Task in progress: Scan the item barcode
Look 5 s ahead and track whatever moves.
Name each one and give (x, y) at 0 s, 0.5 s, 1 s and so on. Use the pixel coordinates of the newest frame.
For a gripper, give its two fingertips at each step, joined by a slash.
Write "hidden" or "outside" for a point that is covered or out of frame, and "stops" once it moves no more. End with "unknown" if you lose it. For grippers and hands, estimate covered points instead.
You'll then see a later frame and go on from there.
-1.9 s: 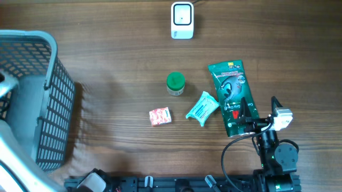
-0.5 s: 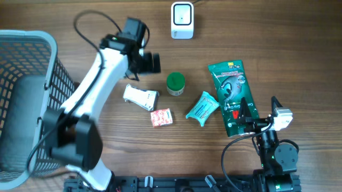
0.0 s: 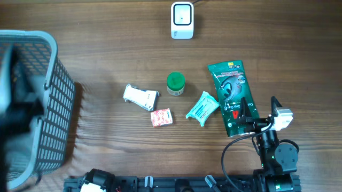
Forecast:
robot's left gripper: outside/(22, 42) outside/(8, 96) outside outside outside outside outside outside outside outside (26, 122)/(75, 115)
robot's right gripper: (243, 98)/(271, 97) (221, 114)/(223, 113) (213, 85)/(236, 89) (180, 84)/(207, 83) (168, 83)/(193, 78) (164, 86)/(187, 83) (169, 90)/(186, 88) (165, 86)/(183, 91) (175, 84)/(194, 88) outside (173, 1)/(190, 2)

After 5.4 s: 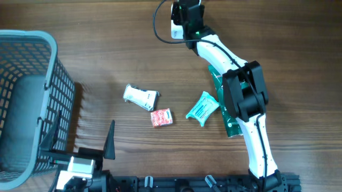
green 3M gloves package: (236, 98) (236, 98) (236, 98) (236, 98) (236, 98) (236, 98) (244, 99) (231, 88) (185, 76) (194, 102) (195, 101)
robot's left gripper: (62, 111)/(108, 120) (77, 97)/(116, 107) (89, 97)/(119, 100) (92, 100)/(121, 103) stops
robot's right gripper: (177, 3)/(193, 4) outside/(295, 3) (326, 56)/(341, 68) (329, 66)/outside (226, 46)/(258, 48) (209, 86)/(231, 78) (214, 92)/(234, 84) (231, 98)/(232, 98) (191, 66)/(191, 67) (202, 91)/(203, 91) (204, 85)/(228, 89)

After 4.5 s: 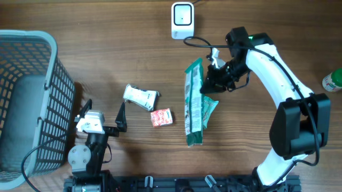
green 3M gloves package: (194, 102) (195, 101) (195, 101) (195, 101) (195, 101) (198, 93) (204, 87) (203, 87) (195, 85) (185, 82) (177, 82)
light teal wipes packet: (203, 111) (203, 111) (203, 111) (203, 111) (203, 111) (206, 105) hidden (208, 95) (204, 98) (196, 104) (194, 109)
robot's right gripper: (202, 91)/(203, 91) (204, 85)/(228, 89) (206, 82)/(224, 90) (209, 111)/(223, 121) (201, 84)/(215, 92) (200, 96)/(200, 96) (208, 86)/(208, 86) (206, 75)/(206, 75) (208, 72)/(208, 72) (176, 74)/(198, 72) (179, 85)/(201, 81)

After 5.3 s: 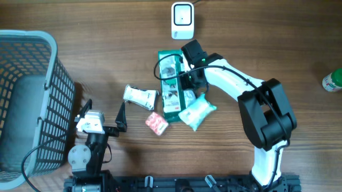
green 3M gloves package: (176, 86) (185, 62) (191, 51) (198, 41) (204, 30) (235, 40) (265, 51) (296, 61) stops
light teal wipes packet: (197, 112) (206, 119) stops
robot's right gripper: (185, 86)/(185, 86) (194, 66)/(195, 66) (227, 12)/(228, 12) (214, 31)/(214, 31) (195, 38)/(194, 38) (203, 18)/(203, 17) (306, 48)/(307, 48) (270, 61)/(294, 80) (239, 108)/(258, 123) (237, 107)/(256, 120) (225, 116)/(236, 133)

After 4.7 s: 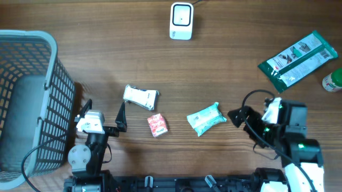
light teal wipes packet: (206, 119) (206, 119) (206, 119) (211, 115) (214, 111) (213, 111) (211, 114) (221, 88) hidden (186, 7) (177, 9)
robot's right gripper: (230, 113)/(246, 127) (216, 118)/(225, 134) (207, 118)/(211, 128) (213, 116)/(214, 117) (225, 103)/(236, 112) (208, 90)/(224, 102) (216, 103)/(217, 104) (229, 78)/(231, 78) (213, 18)/(216, 18) outside (154, 18)/(155, 16)

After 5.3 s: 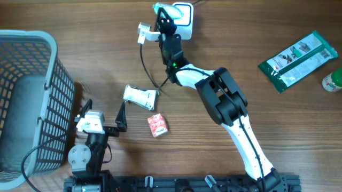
light teal wipes packet: (168, 10) (173, 9) (270, 41) (302, 80) stops
small red tissue pack: (157, 125) (157, 125) (157, 125) (157, 125) (157, 125) (157, 126) (169, 104) (181, 68) (186, 45) hidden hidden
robot's right gripper: (160, 11)/(161, 9) (161, 20)/(161, 18) (302, 56)/(304, 57) (273, 39)/(294, 55) (159, 114)/(174, 113) (158, 123)/(160, 122) (178, 87)/(178, 87) (179, 81)/(180, 81) (195, 14)/(196, 13) (180, 9)/(180, 8) (231, 31)/(232, 30)

